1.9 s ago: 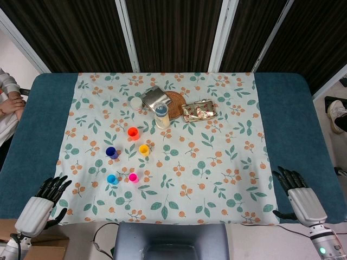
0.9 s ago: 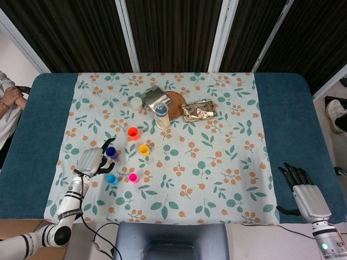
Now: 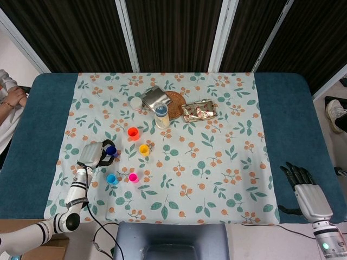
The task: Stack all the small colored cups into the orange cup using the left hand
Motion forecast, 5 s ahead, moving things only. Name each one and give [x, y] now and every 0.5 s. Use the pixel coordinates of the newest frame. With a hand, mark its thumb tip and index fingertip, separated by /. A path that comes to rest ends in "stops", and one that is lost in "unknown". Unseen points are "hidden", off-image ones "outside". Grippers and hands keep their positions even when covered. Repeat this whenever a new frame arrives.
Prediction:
dark blue cup: [112, 152] [117, 128] [122, 127] [128, 131] [132, 133] [133, 133] [133, 133] [133, 133] hidden [133, 133] [133, 133]
yellow cup: [144, 150] [144, 150] [144, 150] [144, 150] [144, 150] [144, 150] [144, 150] [145, 150] [142, 142] [132, 131] [131, 133]
left robot hand: [113, 156]/[115, 146] [118, 133]/[119, 122] [124, 132]/[124, 121] [130, 135]/[130, 125] [133, 139]/[131, 116] [143, 154]/[144, 132] [146, 156]/[148, 141] [146, 155]/[148, 143] [142, 146]/[144, 136] [132, 135]/[133, 124] [131, 137]/[132, 127]

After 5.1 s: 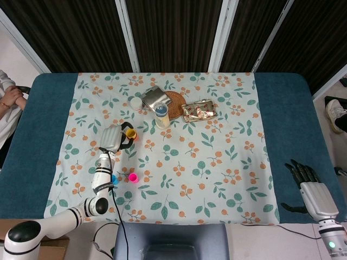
light blue cup: [112, 179] [112, 179] [112, 179] [113, 179] [114, 180] [116, 157] [132, 132] [136, 128] [133, 131] stops
left robot hand: [132, 138]/[133, 128] [132, 152]/[132, 126] [112, 184]/[115, 158] [112, 188]/[115, 169] [115, 185]/[117, 174] [119, 162]/[120, 152] [136, 136]/[136, 127] [139, 132]/[139, 123] [136, 134]/[136, 126] [139, 141]/[136, 115] [134, 188]/[137, 160]
right robot hand: [281, 204]/[285, 164] [279, 205]/[283, 165] [278, 207]/[281, 166] [279, 207]/[281, 167] [279, 207]/[282, 166] [278, 207]/[281, 167] [279, 204]/[282, 164] [282, 201]/[287, 161] [284, 201]/[288, 161] [281, 204]/[285, 164] [277, 209]/[278, 168]

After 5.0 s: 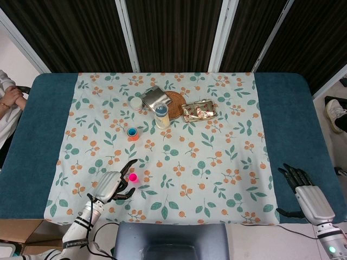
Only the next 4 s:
pink cup: [133, 178] [133, 178] [133, 177] [134, 162] [136, 136] [135, 129] [133, 131] stops
left robot hand: [134, 188]/[137, 160] [136, 186]/[140, 167] [135, 183]/[138, 172] [136, 166]/[138, 158] [139, 140]/[140, 131] [137, 132]/[137, 124] [136, 135]/[134, 120] [116, 155]/[116, 130] [88, 185]/[91, 157]
right robot hand: [277, 209]/[278, 168] [277, 209]/[279, 168] [277, 209]/[279, 168] [277, 208]/[280, 168] [280, 205]/[284, 165] [282, 202]/[287, 162] [282, 202]/[287, 162] [280, 205]/[283, 165] [277, 208]/[279, 168]

